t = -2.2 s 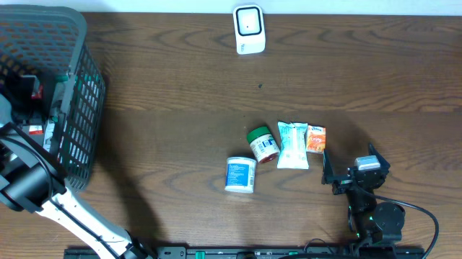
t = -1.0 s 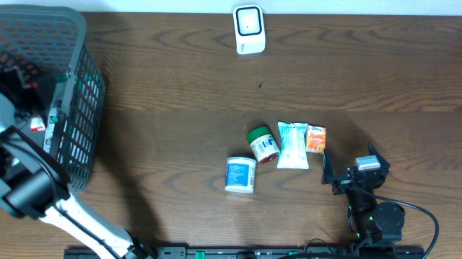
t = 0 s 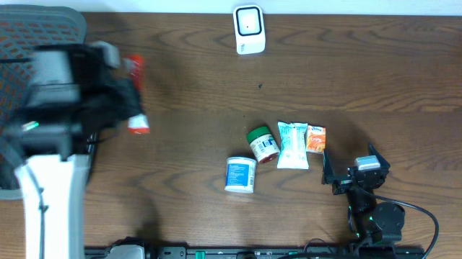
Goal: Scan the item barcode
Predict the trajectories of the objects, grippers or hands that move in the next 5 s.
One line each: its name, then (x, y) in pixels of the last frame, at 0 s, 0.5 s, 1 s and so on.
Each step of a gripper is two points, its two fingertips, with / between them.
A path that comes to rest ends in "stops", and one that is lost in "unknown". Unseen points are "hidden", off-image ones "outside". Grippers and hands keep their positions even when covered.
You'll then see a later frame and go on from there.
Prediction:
red and white stick sachet: (136, 94) (179, 121) (205, 145) (204, 145) (204, 145) (204, 145) (206, 145) (207, 145) (209, 145) stops
robot's left gripper: (139, 93)/(140, 93) (196, 134)/(198, 133) (196, 144)/(211, 142) (200, 131)/(201, 131) (200, 147)/(201, 147) (200, 150)/(201, 150) (195, 135)/(196, 135) (194, 147)/(195, 147) (204, 147)/(205, 147) (198, 138)/(200, 138) (198, 138)/(201, 137)

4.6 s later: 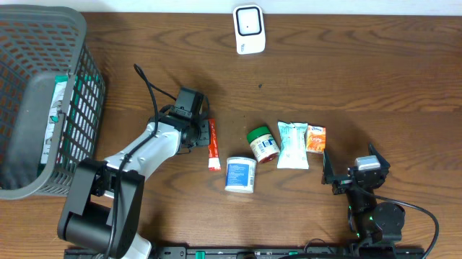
green and white 3M packet: (55, 121) (55, 121) (55, 121) hidden (55, 121) (55, 121) (57, 120) (62, 119) (56, 111) (21, 74) (42, 74)
robot's left gripper: (198, 136)/(200, 136) (201, 137)/(203, 137) (206, 139)/(209, 139) (117, 61)/(142, 54) outside/(9, 66) (18, 124)/(47, 105) (48, 136)/(75, 119) (66, 130)/(84, 115) (78, 120)/(79, 119) (21, 77)/(22, 75) (1, 71)/(3, 69)

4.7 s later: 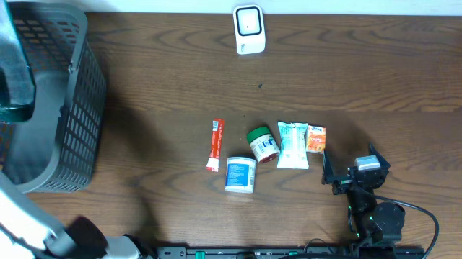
green and white 3M packet: (4, 58) (76, 87) (147, 117) (176, 132) (183, 139) (190, 146) stops
robot's left gripper: outside (73, 94)/(75, 93) (158, 121)/(160, 121) (171, 137)/(172, 136) (172, 145)/(174, 145) (168, 155)/(185, 147) (175, 138)/(176, 137) (179, 153)/(182, 153) (165, 137)/(189, 133) (163, 144)/(189, 140) (161, 145)/(191, 139)
robot's right gripper: (326, 151)/(365, 144) (326, 151)/(365, 144) (326, 151)/(365, 144) (326, 151)/(365, 144) (326, 151)/(365, 144) (326, 151)/(365, 144) (326, 151)/(365, 144) (326, 151)/(365, 144) (325, 151)/(365, 144) (319, 154)/(356, 146) (342, 136)/(386, 132)

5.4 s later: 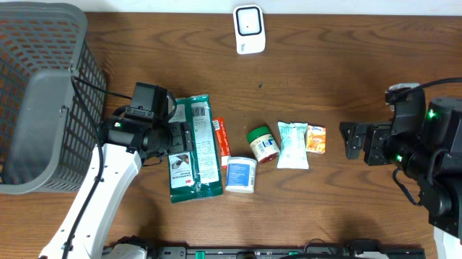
robot's right gripper: (342, 126)/(385, 123) (355, 128)/(366, 130) (329, 128)/(357, 133) (322, 127)/(350, 132) (325, 145)/(346, 150) (322, 145)/(344, 151) (323, 135)/(338, 139) (322, 142)/(327, 144) (322, 137)/(333, 140) (335, 132)/(335, 132) (337, 131)/(349, 137)

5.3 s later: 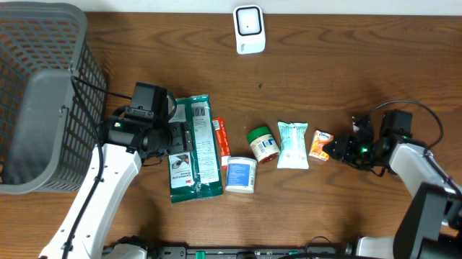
orange tissue pack: (321, 145) (320, 145) (325, 139) (318, 133) (288, 133) (277, 128) (277, 123) (277, 121) (277, 117) (277, 114) (278, 111)
robot's left gripper: (160, 145)/(191, 139) (160, 145)/(191, 139) (160, 145)/(191, 140) (160, 145)/(191, 140) (160, 145)/(191, 140) (160, 146)/(191, 141) (160, 147)/(191, 142) (220, 105)/(238, 107) (261, 112)/(270, 118) (262, 108)/(272, 115) (271, 114)/(281, 122)
robot's right gripper: (325, 149)/(336, 154) (322, 142)/(327, 145) (332, 144)/(332, 144) (329, 128)/(329, 128) (288, 128)/(288, 128) (279, 125)/(279, 125) (280, 118)/(280, 118) (280, 118)/(280, 118) (280, 112)/(280, 112) (280, 108)/(280, 108) (281, 107)/(281, 107)

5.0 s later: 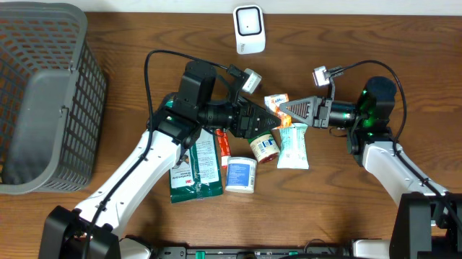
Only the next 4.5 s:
orange tissue pack: (278, 112) (276, 110) (271, 107) (260, 101) (248, 95) (247, 105) (264, 121) (257, 112) (254, 107) (254, 106)
robot's left gripper: (271, 114)/(281, 122) (270, 112)/(279, 118) (269, 111)/(275, 115) (268, 109)/(270, 111) (244, 96)/(246, 96) (243, 107)/(243, 106) (261, 122)/(261, 122) (250, 108)/(251, 109) stops
robot's right gripper: (281, 107)/(281, 107) (280, 105)/(280, 105) (277, 104)/(277, 104) (276, 105)/(276, 105) (292, 98)/(291, 96) (308, 99)/(308, 103) (291, 118)/(291, 116) (283, 120)/(279, 109) (266, 120)/(262, 105) (257, 115)/(255, 105)

